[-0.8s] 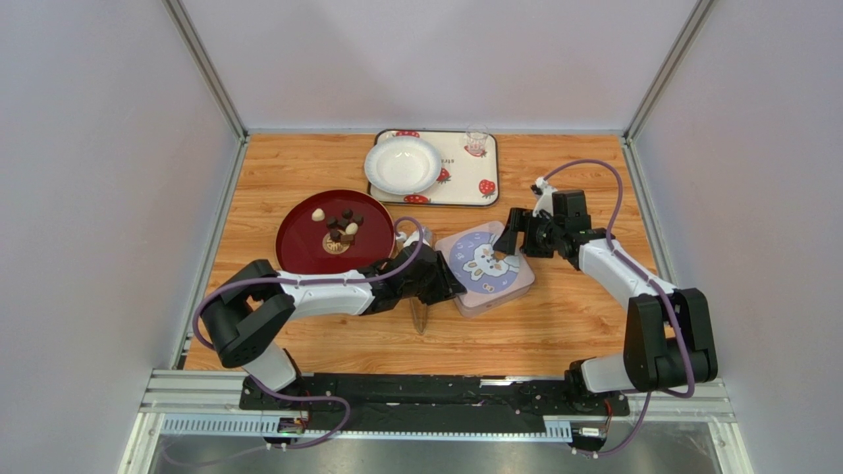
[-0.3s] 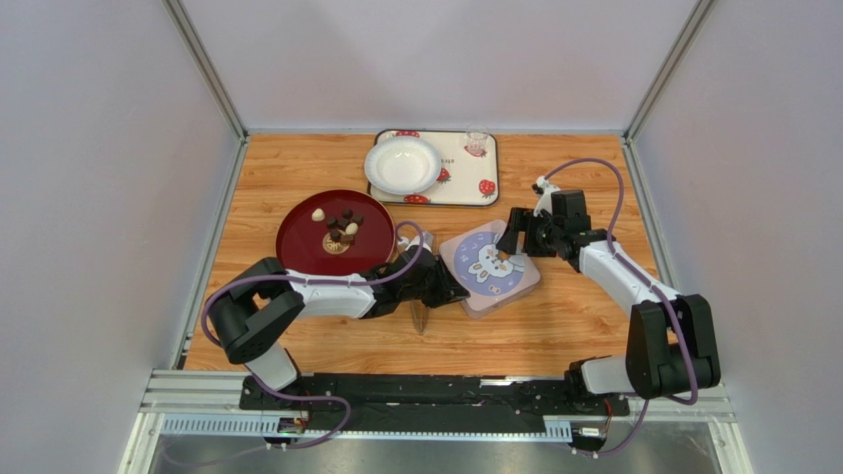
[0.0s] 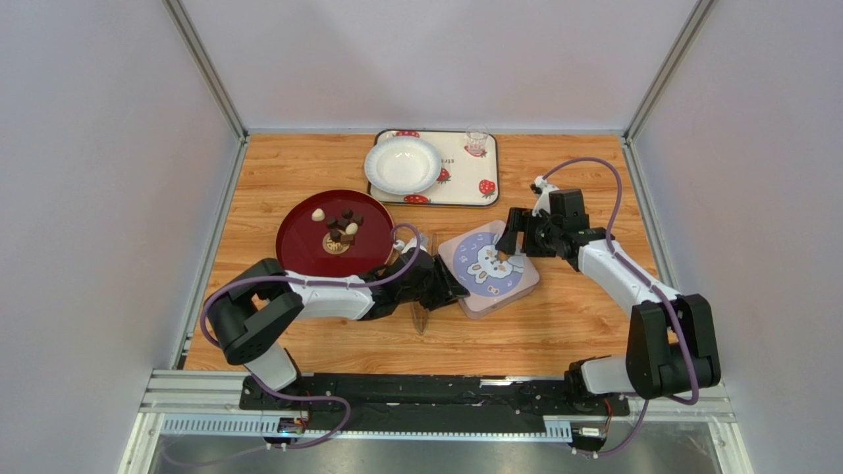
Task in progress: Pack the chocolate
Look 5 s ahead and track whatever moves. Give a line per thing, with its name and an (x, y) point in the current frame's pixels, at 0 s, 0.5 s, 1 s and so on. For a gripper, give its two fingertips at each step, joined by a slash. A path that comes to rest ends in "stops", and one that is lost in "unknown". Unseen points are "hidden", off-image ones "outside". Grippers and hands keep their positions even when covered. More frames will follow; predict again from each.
robot's left gripper: (457, 297)/(468, 291) (436, 262)/(454, 252) (434, 261)/(445, 256) (441, 256)/(445, 253) (441, 256)/(444, 253) (422, 257)/(433, 253) (380, 232)/(401, 226) (285, 208)/(321, 204) (268, 224)/(307, 222) (263, 222)/(303, 219) (260, 223)/(300, 220)
robot's right gripper: (497, 245)/(522, 247) (493, 218)/(517, 219) (496, 227)/(511, 228) (497, 228)/(510, 228) (500, 227)/(514, 228) (505, 228)/(521, 228) (455, 234)/(463, 231) (436, 245)/(436, 245) (434, 248)/(434, 248) (439, 246)/(439, 246) (515, 261)/(515, 261)

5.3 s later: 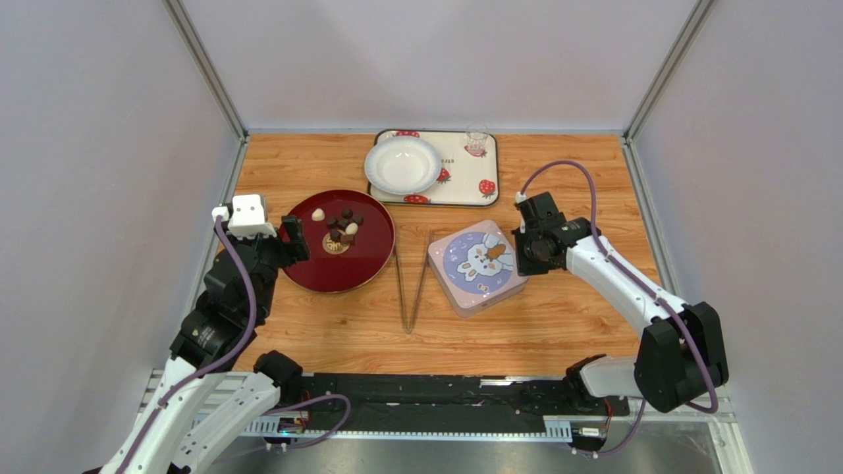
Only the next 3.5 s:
robot's left gripper: (260, 223)/(300, 220) (260, 223)/(300, 220) (262, 224)/(301, 221) (256, 225)/(295, 221) (238, 231)/(282, 225) (205, 247)/(249, 231) stops
robot's right gripper: (521, 271)/(521, 271) (520, 271)/(520, 271) (516, 268)/(516, 268) (554, 207)/(565, 208) (618, 220)/(667, 238) (632, 248)/(681, 268) (627, 250)/(675, 269) (624, 249)/(673, 267)

